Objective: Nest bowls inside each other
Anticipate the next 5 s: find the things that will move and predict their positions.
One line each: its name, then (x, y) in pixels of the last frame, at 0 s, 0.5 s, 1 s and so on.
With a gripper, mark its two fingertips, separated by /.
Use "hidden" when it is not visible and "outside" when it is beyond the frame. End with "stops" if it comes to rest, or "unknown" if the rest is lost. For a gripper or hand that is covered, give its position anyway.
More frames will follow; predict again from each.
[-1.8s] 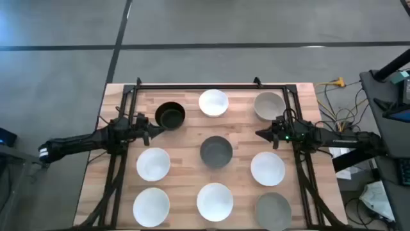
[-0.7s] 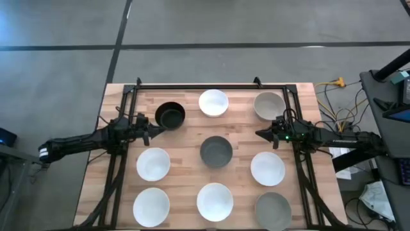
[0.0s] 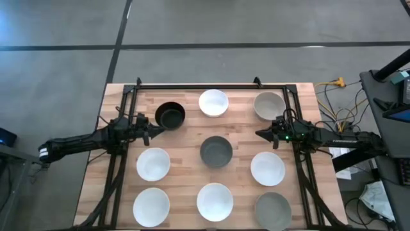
robot's left gripper: (166, 130)/(166, 130) (166, 130)/(166, 130) (166, 130)/(166, 130) (166, 130)/(166, 130) (166, 130)/(166, 130) (166, 130)/(166, 130) (166, 130)/(166, 130) (166, 130)/(166, 130) (166, 130)/(166, 130) (164, 118)/(164, 118) (140, 94)/(140, 94)
robot's right gripper: (255, 132)/(255, 132) (255, 132)/(255, 132) (255, 132)/(255, 132) (255, 132)/(255, 132) (255, 132)/(255, 132) (255, 132)/(255, 132) (255, 130)/(255, 130) (259, 123)/(259, 123) (288, 129)/(288, 129) (272, 127)/(272, 127) (270, 110)/(270, 110)

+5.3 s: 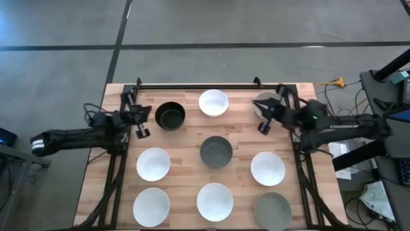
robot's left gripper: (158, 108)/(158, 108) (176, 111)/(176, 111) (174, 112)/(174, 112) stops
robot's right gripper: (250, 100)/(250, 100) (247, 71)/(247, 71) (267, 99)/(267, 99) (270, 109)/(270, 109) (266, 111)/(266, 110) (262, 114)/(264, 110) (262, 113)/(264, 110) (260, 116)/(262, 114) (259, 116)/(261, 114) (262, 119)/(263, 117) (263, 117)/(263, 117)

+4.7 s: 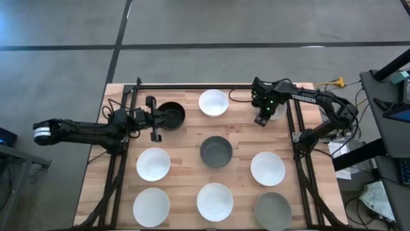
beige bowl: (270, 106) (266, 106) (262, 105) (252, 109) (233, 126) (218, 136) (216, 140) (215, 143) (215, 148) (216, 149) (215, 152)
robot's left gripper: (173, 114)/(173, 114) (173, 113)/(173, 113) (172, 115)/(173, 115) (171, 114)/(171, 114) (175, 117)/(175, 117) (181, 137)/(181, 137) (176, 137)/(176, 137) stops
robot's right gripper: (262, 118)/(263, 118) (264, 115)/(264, 115) (259, 109)/(259, 109) (254, 121)/(254, 121) (245, 142)/(245, 142) (234, 150)/(234, 149) (228, 152)/(227, 152) (227, 159)/(227, 159) (227, 161)/(227, 161) stops

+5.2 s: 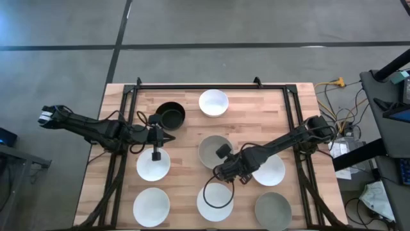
white bowl: (268, 169) (268, 169) (268, 169) (268, 169) (268, 169) (268, 169) (268, 169) (268, 169) (264, 168) (253, 166) (227, 156)
robot's right gripper: (227, 165)/(227, 164) (227, 165)/(227, 165) (229, 166)/(227, 164) (228, 163)/(226, 160) (250, 154)/(249, 150) (260, 151)/(259, 145) (259, 155)/(256, 149) (258, 157)/(256, 154) (259, 153)/(258, 153) (248, 149)/(248, 149) (224, 137)/(224, 137)

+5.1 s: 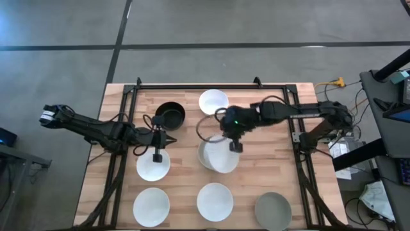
robot's left gripper: (177, 140)/(177, 140) (174, 140)/(174, 140) (171, 140)/(171, 140) (171, 140)/(171, 140) (171, 140)/(171, 140) (171, 140)/(171, 140) (171, 140)/(171, 140) (171, 140)/(171, 140) (171, 143)/(171, 143) (178, 147)/(178, 147) (186, 146)/(186, 146)
robot's right gripper: (222, 136)/(222, 136) (219, 131)/(219, 131) (215, 134)/(215, 134) (213, 135)/(213, 135) (211, 141)/(211, 141) (211, 141)/(210, 138) (213, 139)/(213, 139) (214, 139)/(214, 139) (234, 152)/(234, 152) (250, 183)/(250, 183) (257, 182)/(255, 177)

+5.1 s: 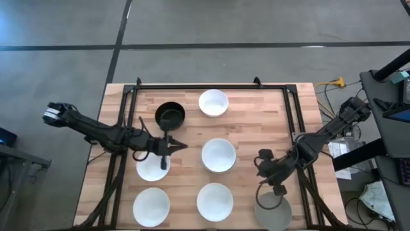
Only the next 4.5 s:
gray-green bowl: (273, 211) (273, 211) (273, 210) (269, 199) (261, 175) (231, 159) (222, 154) stops
robot's left gripper: (188, 146)/(188, 146) (193, 146)/(193, 146) (192, 146)/(192, 146) (192, 146)/(192, 146) (191, 146)/(191, 146) (188, 146)/(188, 146) (176, 144)/(176, 144) (170, 143)/(170, 143) stops
robot's right gripper: (259, 183)/(257, 177) (266, 196)/(263, 190) (264, 194)/(262, 191) (266, 183)/(266, 182) (258, 156)/(258, 156) (231, 139)/(231, 139) (218, 136)/(218, 136) (216, 136)/(216, 136) stops

